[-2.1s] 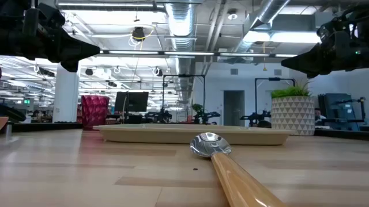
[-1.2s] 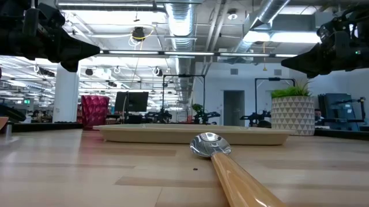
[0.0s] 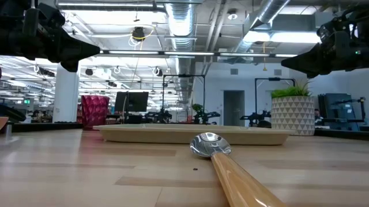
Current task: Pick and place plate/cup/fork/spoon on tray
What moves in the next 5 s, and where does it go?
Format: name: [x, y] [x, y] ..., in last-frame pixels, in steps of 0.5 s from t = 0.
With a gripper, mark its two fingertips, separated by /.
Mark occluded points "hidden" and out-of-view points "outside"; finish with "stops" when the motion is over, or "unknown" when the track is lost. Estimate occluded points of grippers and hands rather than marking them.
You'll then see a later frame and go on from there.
beige plastic tray: [194, 134] [194, 134] [194, 134] [194, 134] [194, 134] [191, 134] [191, 134] [193, 131] [201, 123] [217, 114] [220, 115]
robot's right gripper: [282, 66]/[282, 67] [280, 57]/[280, 58] [271, 69]/[271, 69] [265, 94]/[266, 95] [251, 120]/[262, 126] [244, 132]/[253, 135] [242, 133]/[246, 134] [242, 130]/[246, 131] [236, 112]/[239, 112] [232, 94]/[233, 94] [221, 90]/[221, 89]

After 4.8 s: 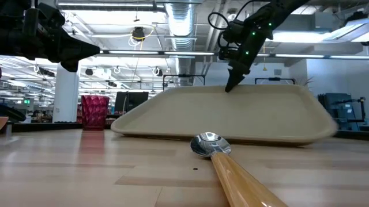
beige plastic tray: [224, 113] [215, 118] [207, 123] [206, 127] [205, 128] [206, 129] [206, 130] [207, 130] [208, 134] [208, 137] [210, 137]
robot's right gripper: [227, 92]/[228, 92] [209, 96]/[209, 95] [200, 108]/[200, 107] [199, 115]/[199, 114] [199, 115]/[198, 114] [201, 118]/[200, 117] [200, 117]/[200, 117] [201, 118]/[201, 118] [199, 117]/[199, 117] [199, 131]/[199, 131] [200, 133]/[199, 130]

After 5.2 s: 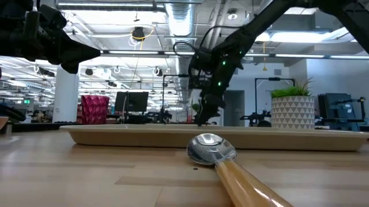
robot's left gripper: [99, 55]/[99, 55] [99, 55]/[99, 55] [99, 55]/[99, 55] [100, 50]/[100, 50] [103, 70]/[103, 70] [102, 95]/[102, 95] [117, 84]/[117, 84] [140, 80]/[140, 80] stops
robot's right gripper: [198, 125]/[197, 122] [200, 90]/[200, 90] [206, 77]/[206, 78] [221, 65]/[221, 65] [225, 72]/[225, 72] [224, 77]/[224, 77] [237, 82]/[237, 83] [333, 83]/[335, 88] outside outside outside

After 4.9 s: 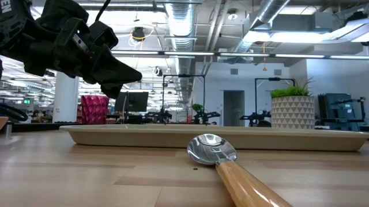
fork with wooden handle: hidden [326, 92] [194, 121] hidden [172, 131] [172, 131] hidden hidden hidden hidden hidden
robot's left gripper: [141, 78]/[141, 78] [142, 81]/[142, 81] [141, 88]/[141, 88] [140, 90]/[140, 90] [140, 93]/[140, 93] [140, 94]/[140, 94] [141, 99]/[141, 98] [149, 108]/[152, 104] [156, 121]/[164, 118] [160, 132]/[169, 131] [150, 127]/[159, 128]
robot's right gripper: outside [285, 89]/[288, 90] [186, 115]/[188, 117] [173, 129]/[175, 131] [177, 105]/[184, 108] [190, 125]/[191, 126] [165, 108]/[165, 109] [207, 96]/[207, 96] [233, 91]/[233, 91] [240, 84]/[241, 84] [239, 80]/[239, 80]

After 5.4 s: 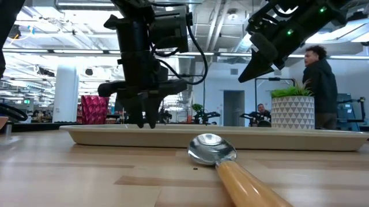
robot's left gripper: [143, 127]/[152, 128] [142, 132]/[151, 133] [140, 133]/[143, 133] [133, 133]/[135, 133] [128, 133]/[130, 133] [119, 133]/[122, 134] [120, 133]/[123, 133] [119, 130]/[129, 132] [127, 107]/[133, 109] [111, 99]/[111, 99] [99, 82]/[100, 82]
robot's right gripper: [239, 80]/[239, 80] [239, 80]/[239, 80] [239, 80]/[239, 80] [239, 80]/[239, 80] [239, 80]/[239, 80] [238, 78]/[238, 78] [236, 76]/[236, 76] [236, 76]/[236, 76] [235, 76]/[235, 76] [231, 71]/[231, 72] [228, 68]/[228, 69]

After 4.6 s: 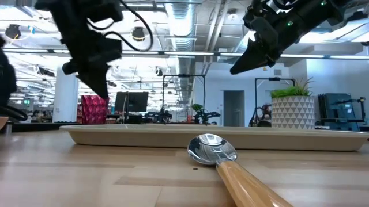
pink textured cup: [95, 112] [95, 112] [95, 112] [98, 110] [115, 97] [144, 90] [163, 100] [163, 104] [164, 108] [165, 110] [166, 110]
robot's left gripper: [106, 98]/[106, 98] [94, 84]/[96, 84] [93, 90]/[96, 93] [94, 105]/[94, 107] [105, 98]/[105, 98] [150, 76]/[150, 76] [168, 98]/[168, 98] [163, 101]/[163, 100] [163, 100]/[163, 100] [173, 85]/[173, 84] [181, 56]/[181, 56]

